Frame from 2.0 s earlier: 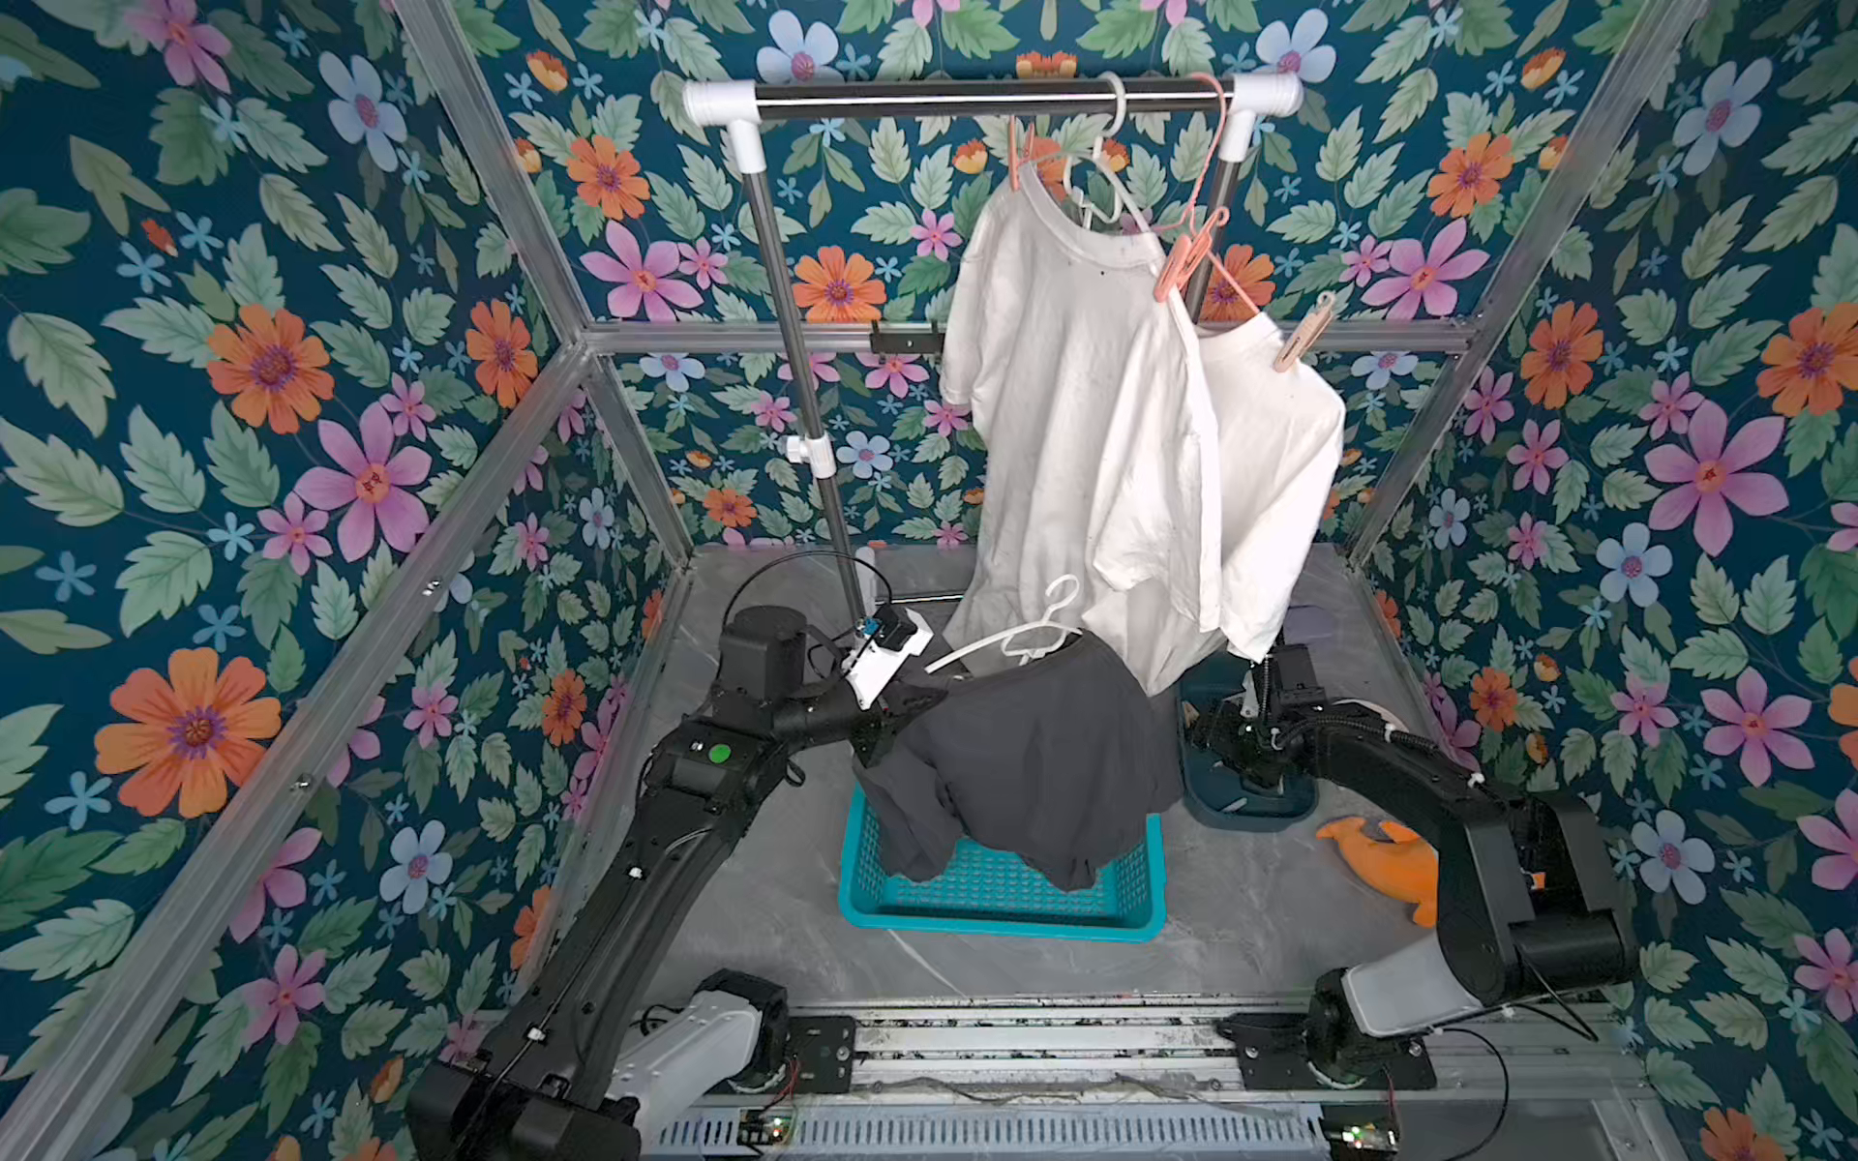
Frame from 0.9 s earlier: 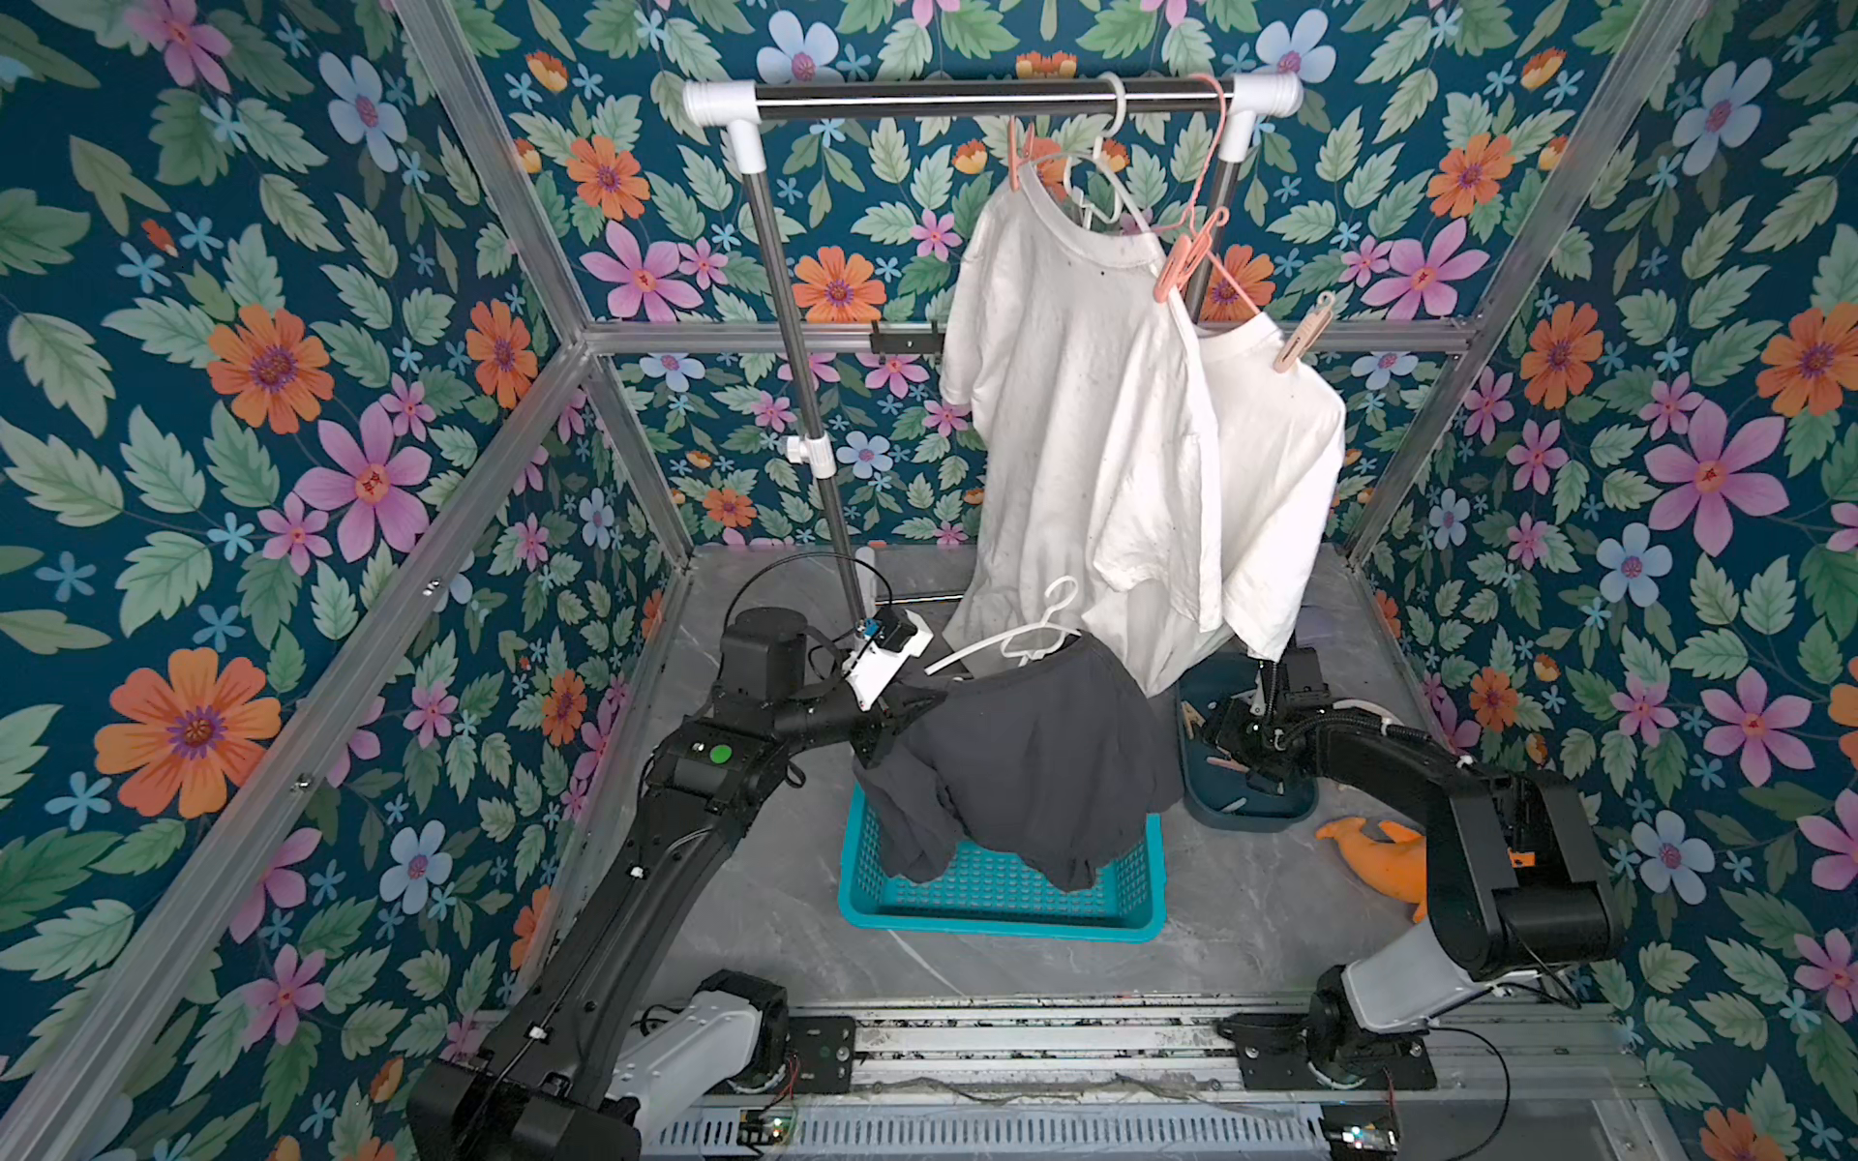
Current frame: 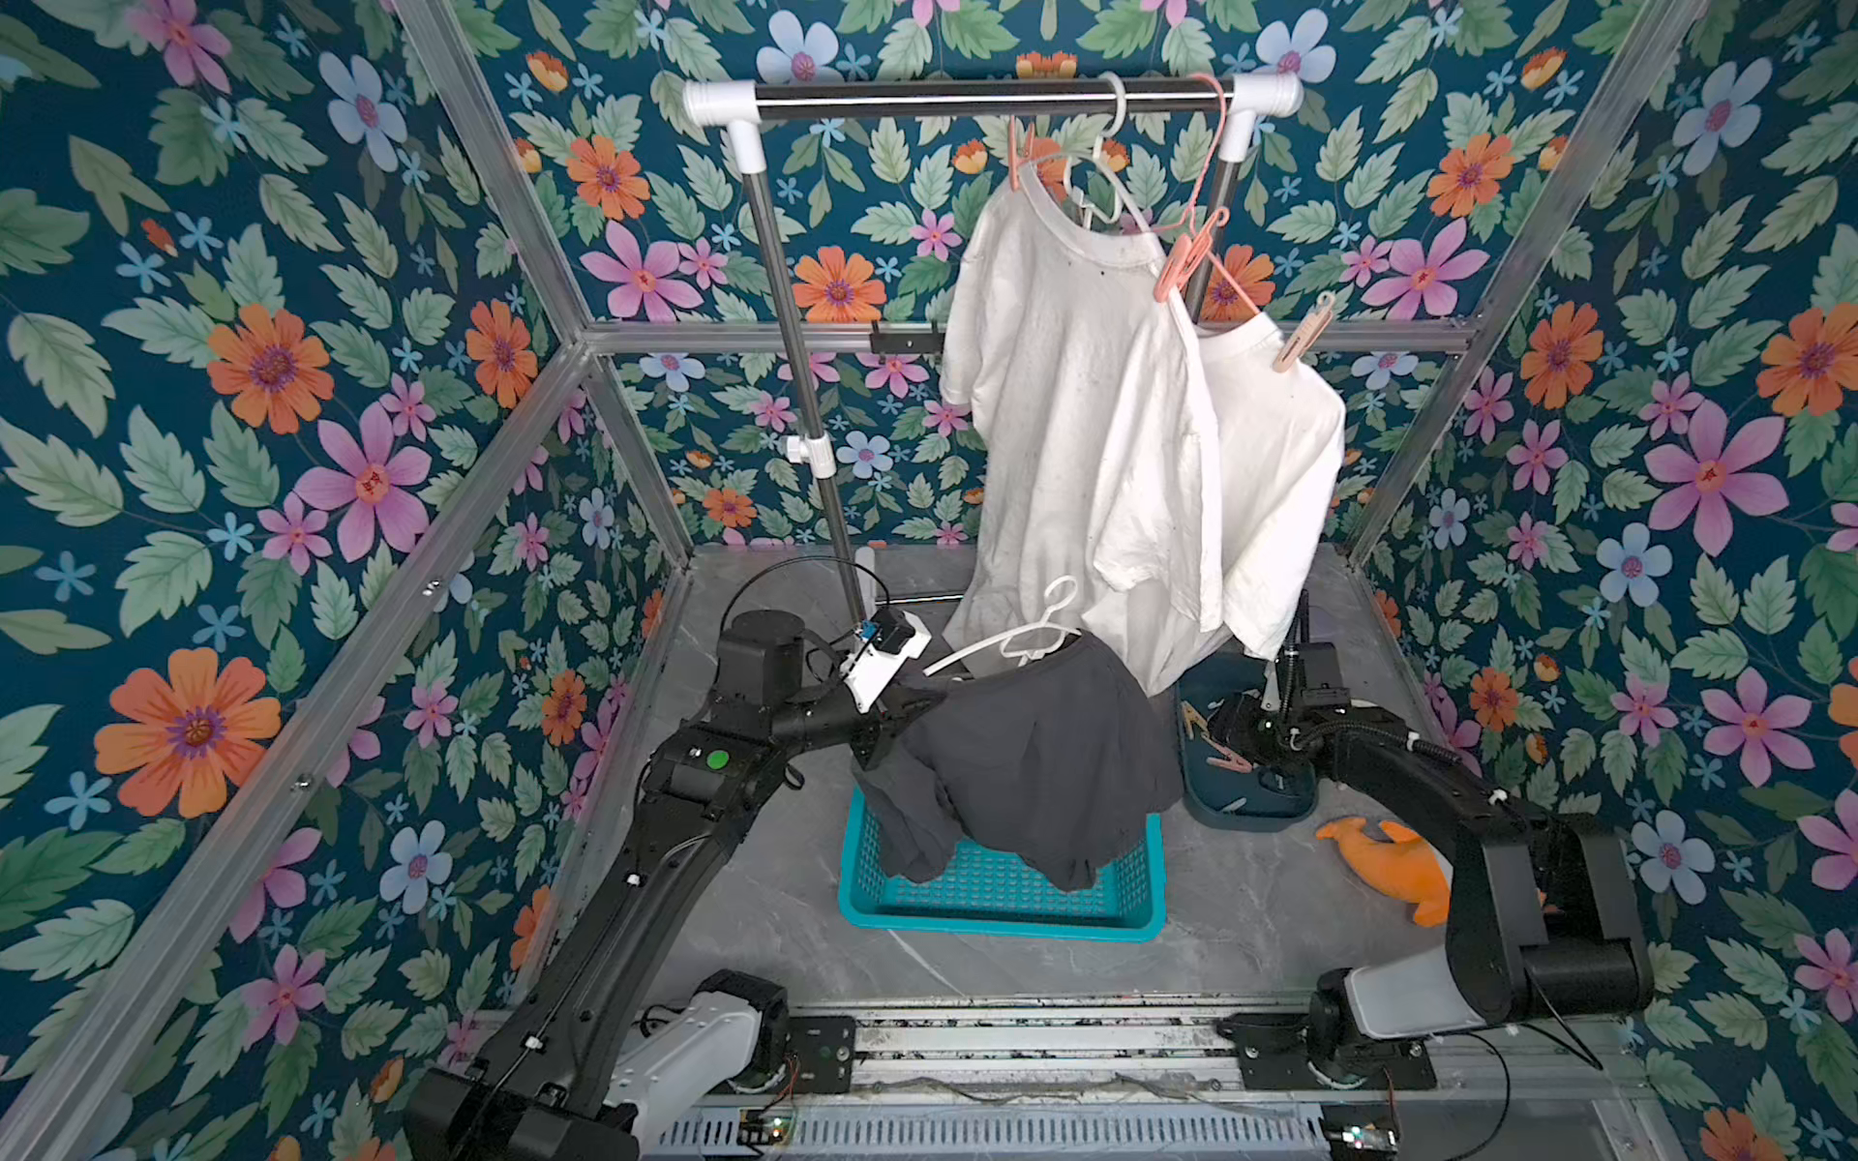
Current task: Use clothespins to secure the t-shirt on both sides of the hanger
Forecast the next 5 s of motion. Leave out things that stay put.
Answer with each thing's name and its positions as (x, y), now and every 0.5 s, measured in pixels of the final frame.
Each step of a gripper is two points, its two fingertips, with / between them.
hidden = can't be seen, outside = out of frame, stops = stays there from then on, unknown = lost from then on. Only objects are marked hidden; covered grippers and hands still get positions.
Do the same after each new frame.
robot's right gripper: (1212, 726)/(1254, 747) (1201, 735)/(1240, 757) (1204, 739)/(1246, 758) (1184, 748)/(1226, 754) (1191, 755)/(1230, 759) (1204, 764)/(1227, 767) (1203, 767)/(1230, 771) (1213, 771)/(1227, 774) (1212, 758)/(1233, 762) (1210, 771)/(1243, 776) (1206, 764)/(1228, 767)

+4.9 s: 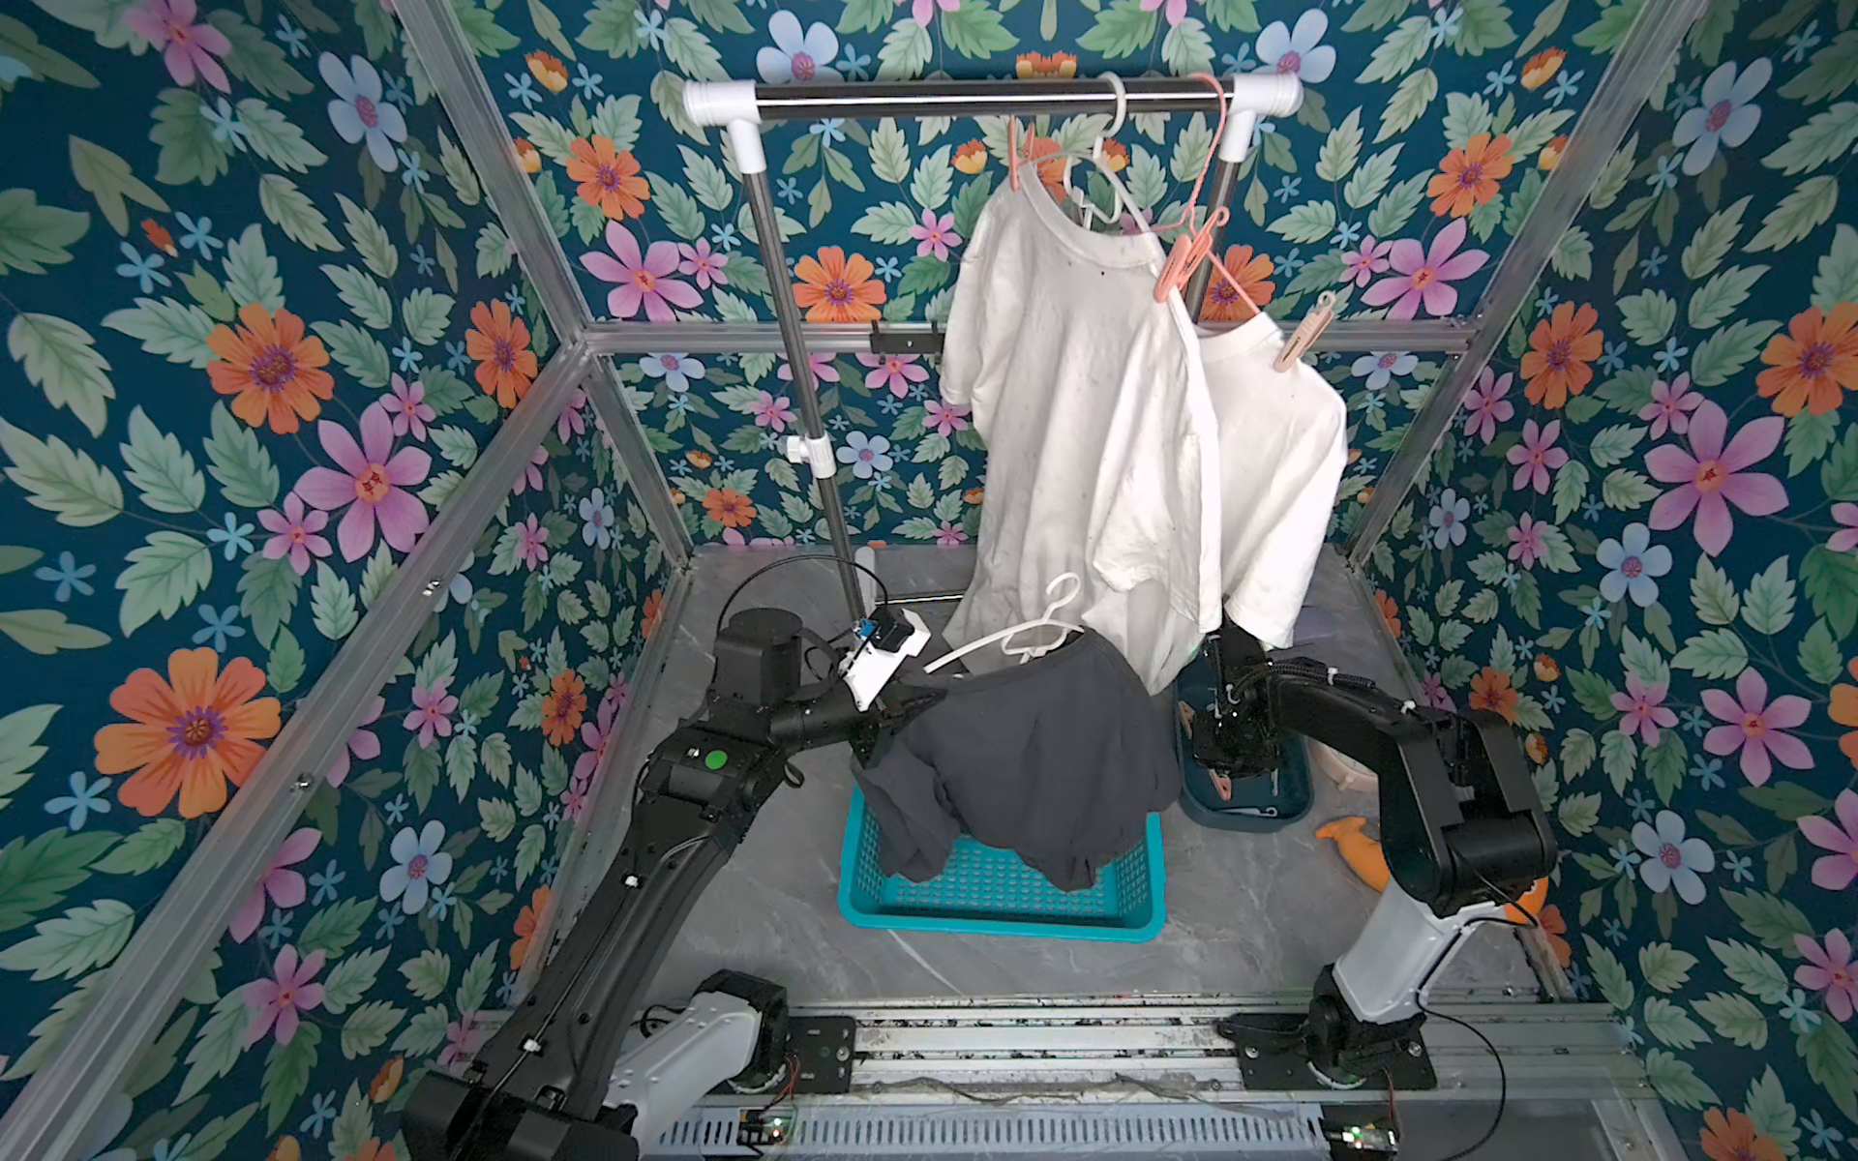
salmon pink clothespin: (1222, 778) (1225, 788) (1220, 787) (1219, 777) (1217, 775) (1216, 775) (1216, 775) (1214, 775) (1219, 774) (1227, 772) (1207, 735)
robot's right gripper: (1205, 765)/(1231, 769) (1218, 770)/(1229, 771) (1231, 766)/(1233, 767) (1223, 753)/(1235, 756) (1202, 763)/(1238, 769) (1201, 763)/(1223, 766) (1200, 767)/(1230, 770) (1204, 771)/(1220, 772) (1214, 775)/(1226, 777) (1226, 759)/(1239, 761) (1236, 734)/(1249, 736)

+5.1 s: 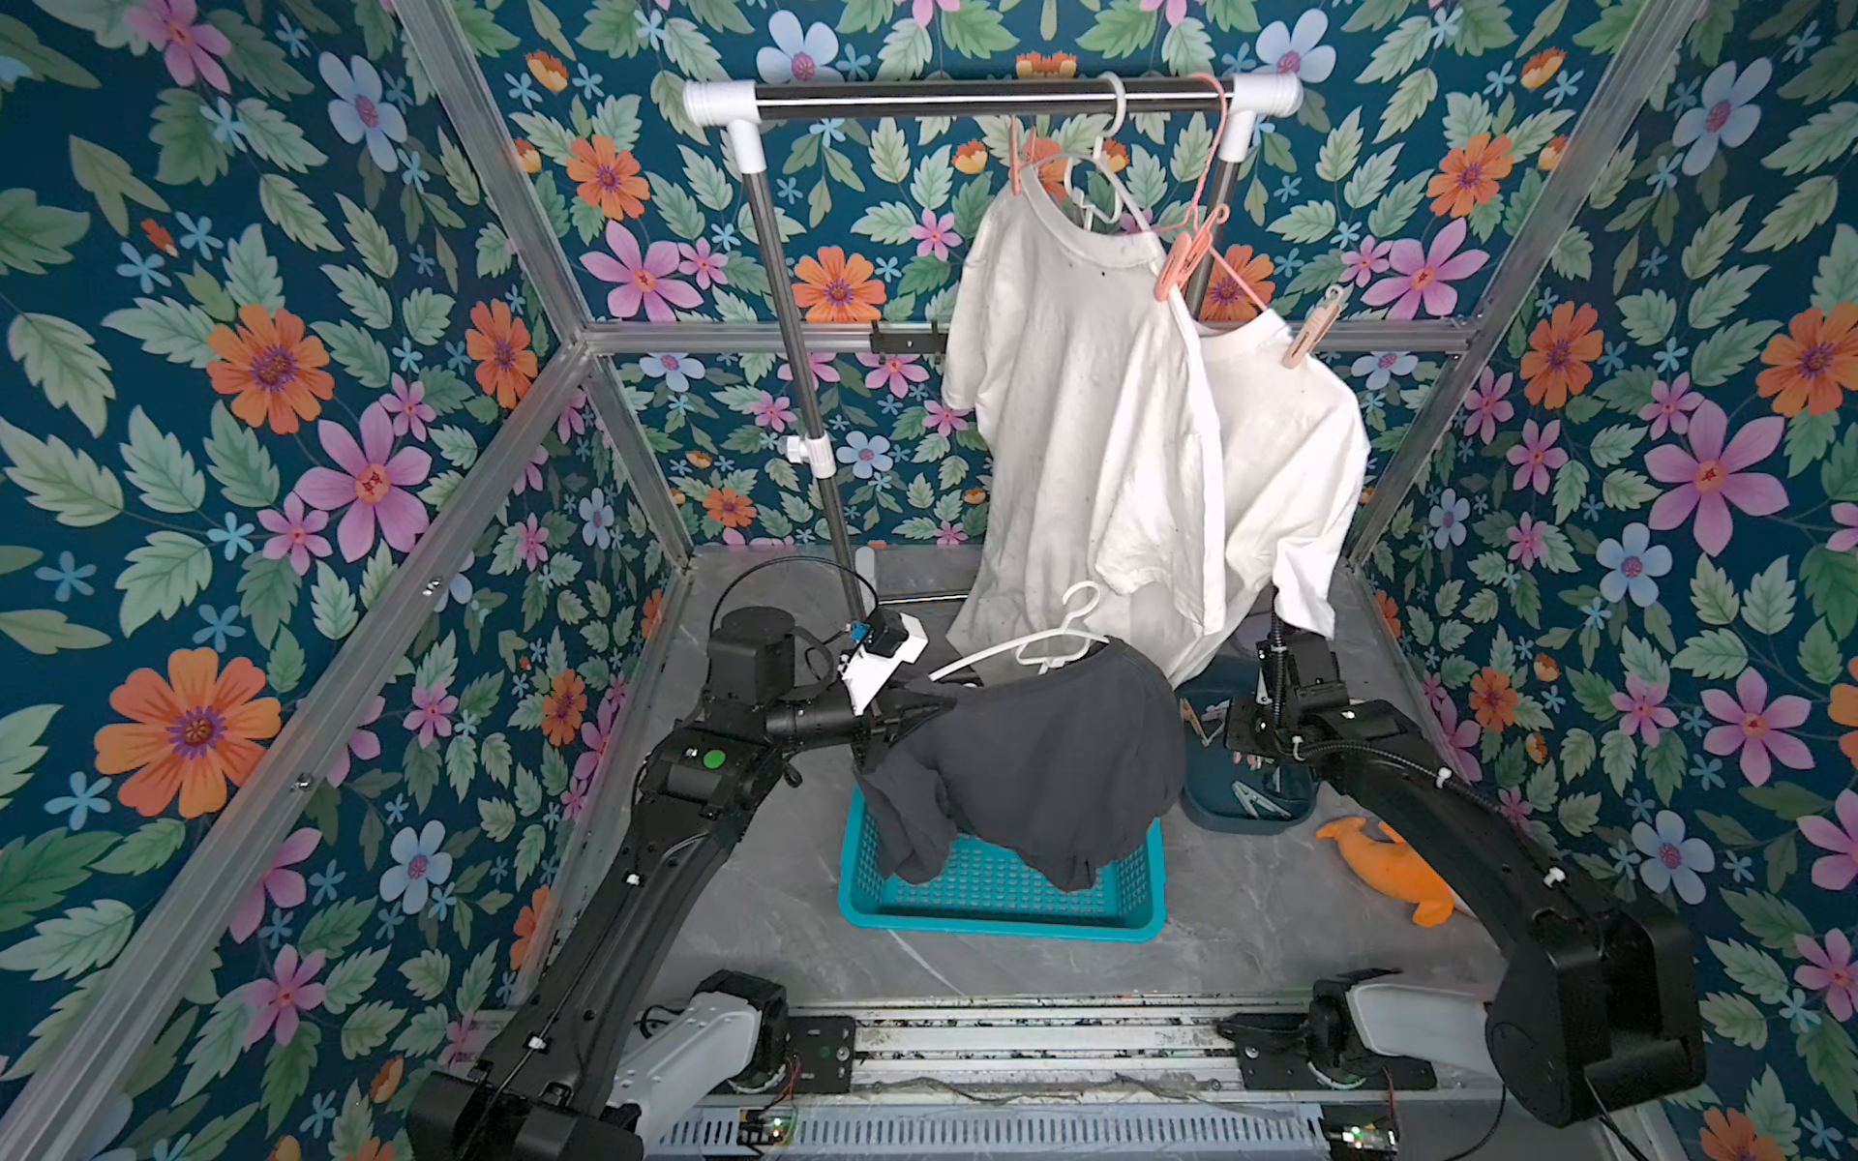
salmon pink clothespin: (1202, 726) (1222, 723) (1213, 685) (1204, 657) (1195, 630) (1191, 615) (1191, 625) (1186, 636) (1182, 634) (1172, 637) (1175, 647)
robot's left gripper: (952, 693)/(955, 700) (953, 706)/(955, 713) (935, 682)/(937, 689) (941, 684)/(942, 691) (943, 676)/(943, 683) (943, 652)/(943, 659) stops
robot's right gripper: (1239, 725)/(1251, 727) (1229, 699)/(1242, 700) (1212, 654)/(1223, 653) (1202, 623)/(1210, 619) (1201, 599)/(1206, 593) (1203, 580)/(1206, 573) (1202, 607)/(1204, 601) (1207, 611)/(1208, 605) (1203, 603)/(1203, 598) (1190, 605)/(1189, 601) (1187, 621)/(1185, 608)

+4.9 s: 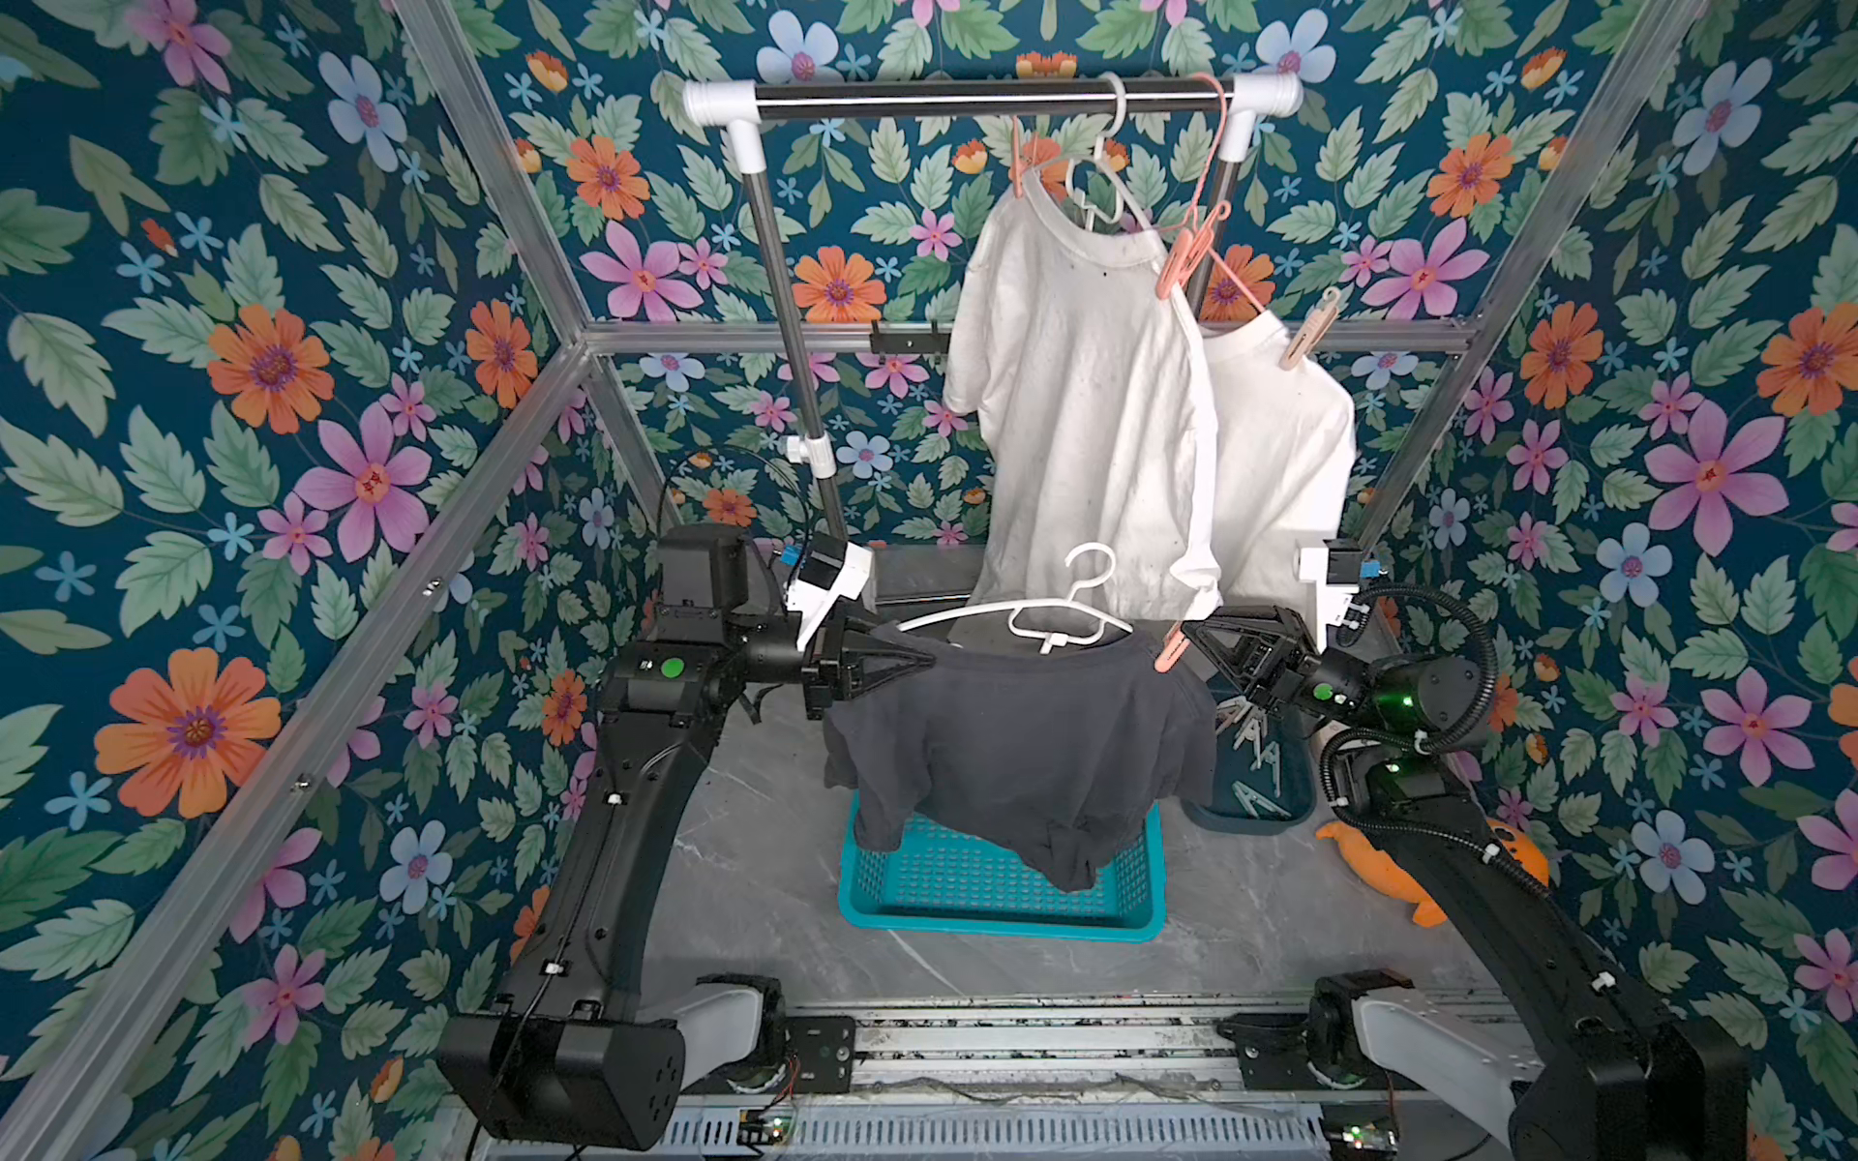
robot's right gripper: (1186, 619)/(1185, 610) (1190, 645)/(1190, 614) (1201, 677)/(1230, 654) (1210, 713)/(1252, 703) (1182, 703)/(1206, 673) (1172, 691)/(1177, 674) (1172, 689)/(1172, 686) (1178, 688)/(1180, 684) stops

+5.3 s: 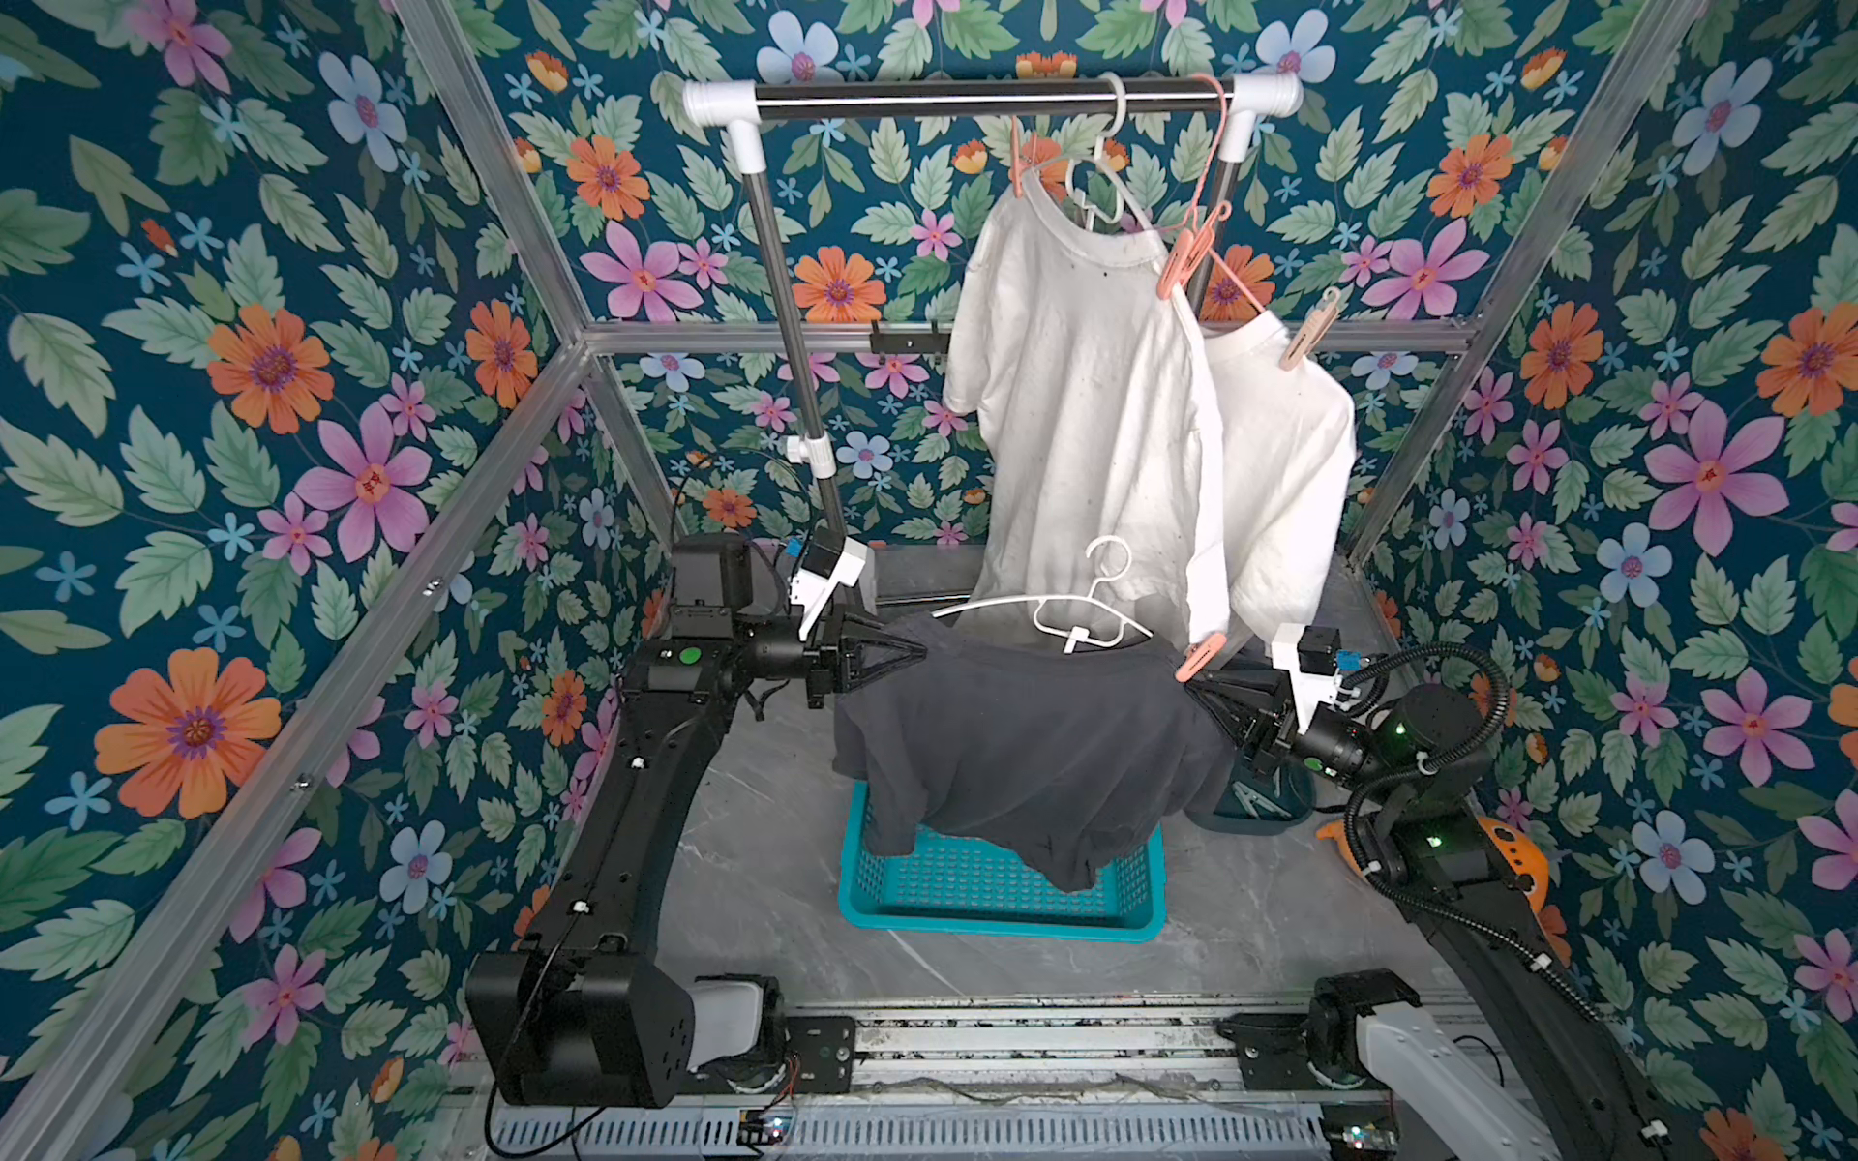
robot's right gripper: (1188, 680)/(1192, 673) (1195, 686)/(1237, 651) (1242, 698)/(1292, 704) (1240, 741)/(1296, 765) (1221, 754)/(1273, 778) (1213, 747)/(1260, 770) (1196, 722)/(1237, 743) (1210, 711)/(1250, 732) (1211, 723)/(1250, 744) (1210, 740)/(1250, 763) (1218, 724)/(1259, 746)

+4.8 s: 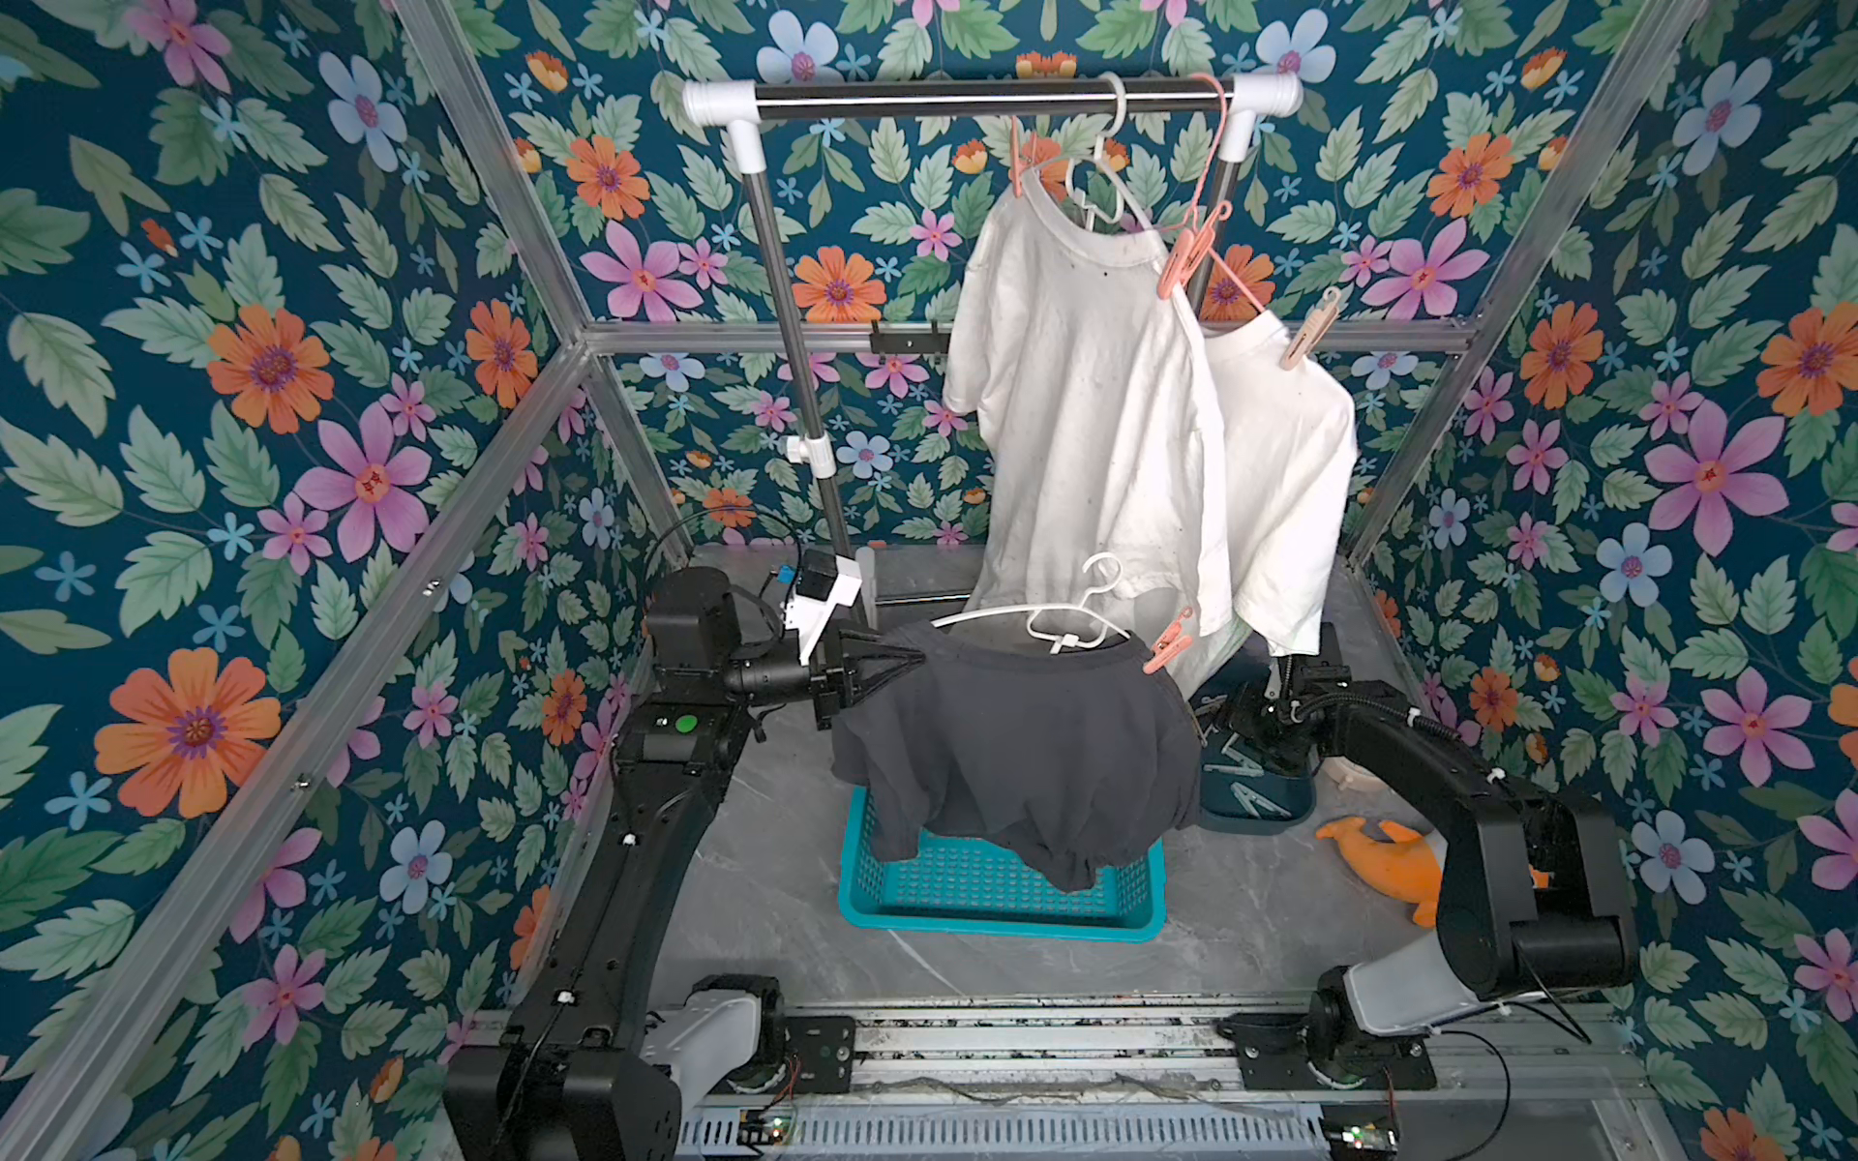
robot's right gripper: (1217, 721)/(1257, 744) (1212, 746)/(1252, 768) (1205, 748)/(1244, 768) (1203, 765)/(1245, 776) (1194, 765)/(1230, 768) (1205, 769)/(1229, 771) (1214, 782)/(1226, 783) (1222, 802)/(1234, 804) (1209, 796)/(1241, 800) (1206, 790)/(1233, 794) (1214, 782)/(1228, 784)

